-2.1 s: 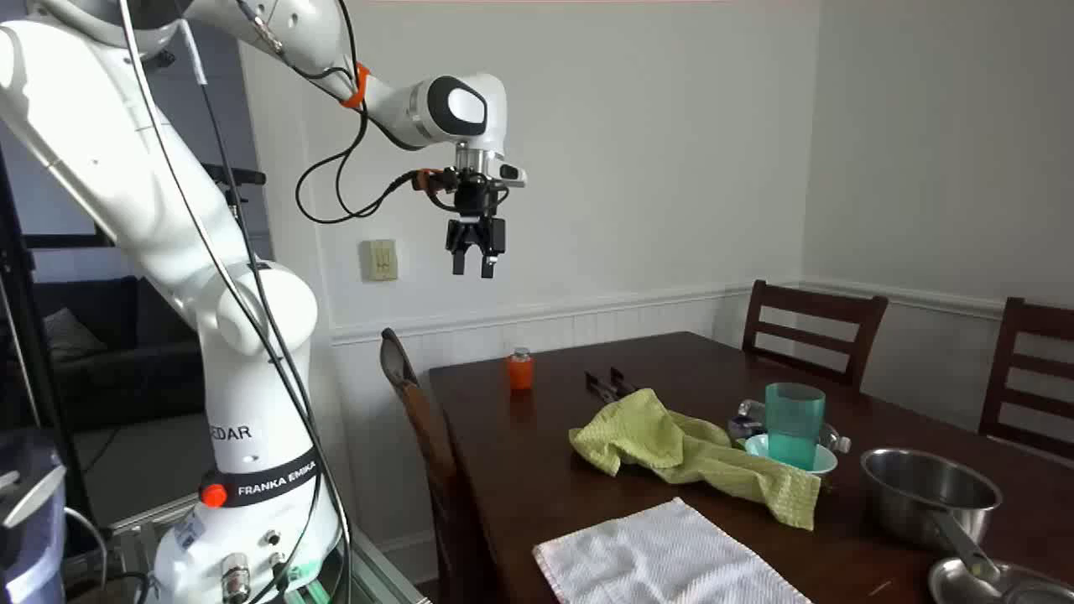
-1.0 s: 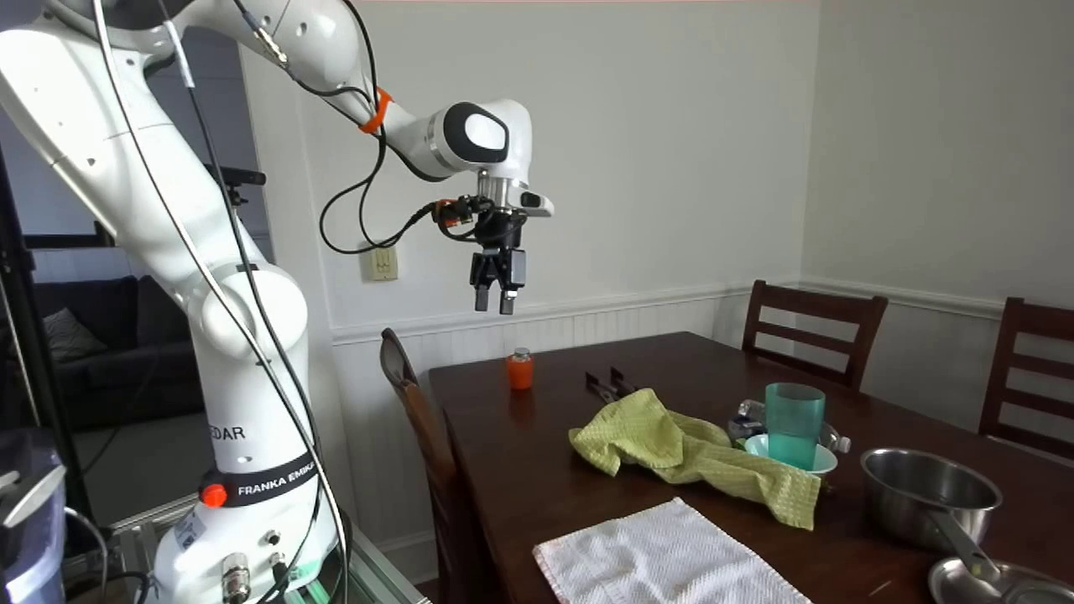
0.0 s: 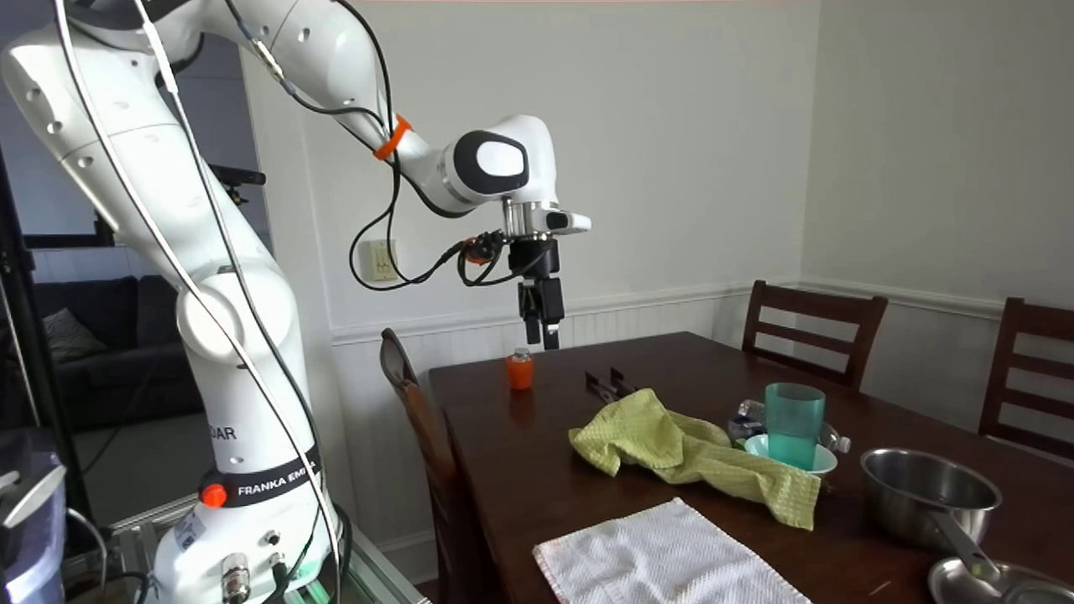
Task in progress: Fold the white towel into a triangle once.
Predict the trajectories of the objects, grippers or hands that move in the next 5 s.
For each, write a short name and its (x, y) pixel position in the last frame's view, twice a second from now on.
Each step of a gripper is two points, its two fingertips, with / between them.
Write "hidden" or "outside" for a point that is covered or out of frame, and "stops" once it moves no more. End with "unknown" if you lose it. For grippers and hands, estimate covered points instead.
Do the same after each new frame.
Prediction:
gripper: (554, 348)/(537, 344) (580, 409)/(576, 393) (616, 454)/(613, 431) (622, 462)/(618, 439) (642, 491)/(638, 463) (658, 502)/(653, 472) (669, 503)/(662, 473) (673, 513)/(665, 481) (673, 514)/(667, 491) (677, 514)/(670, 487) (681, 517)/(675, 495)

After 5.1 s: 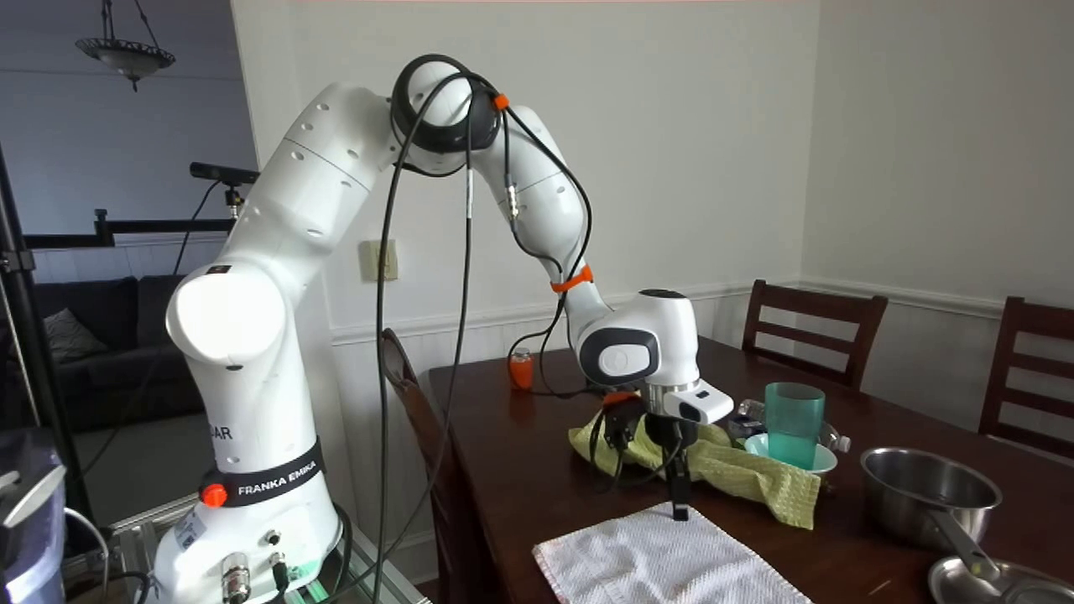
white towel: (666, 579) (671, 574) (684, 564) (692, 561) (690, 572) (686, 582) (675, 591) (666, 596) (657, 597) stops
gripper: (681, 518)/(676, 497) (687, 510)/(686, 507) (710, 484)/(709, 482) (708, 479)/(708, 476) (697, 508)/(697, 505) (687, 548)/(686, 545) (678, 596)/(678, 592) outside outside outside outside

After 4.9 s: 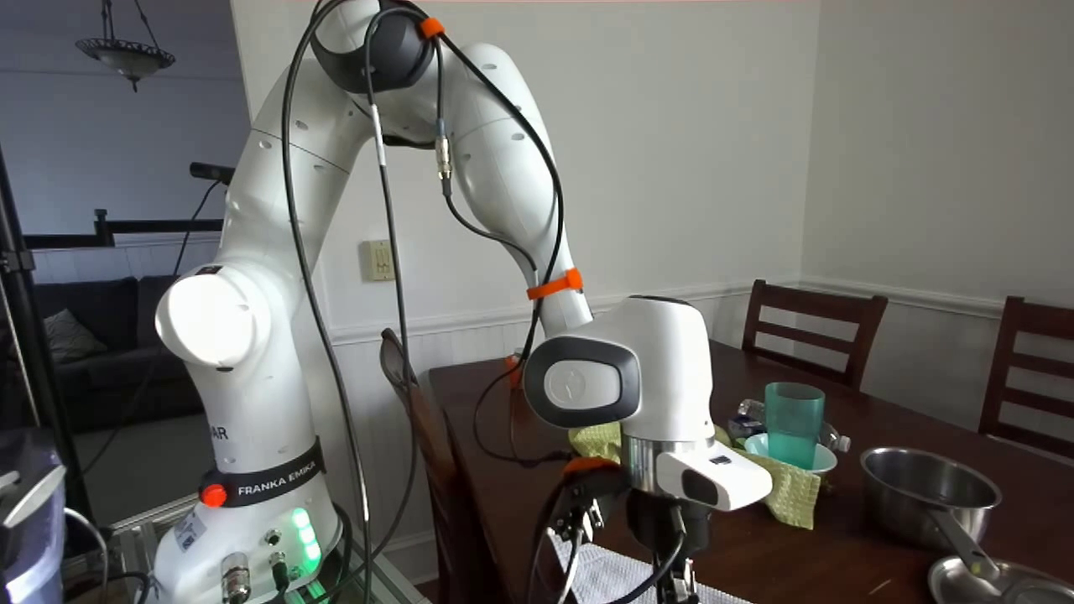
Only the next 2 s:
gripper: outside outside (720, 584)/(714, 533) (720, 489)/(724, 455) (718, 411)/(726, 390)

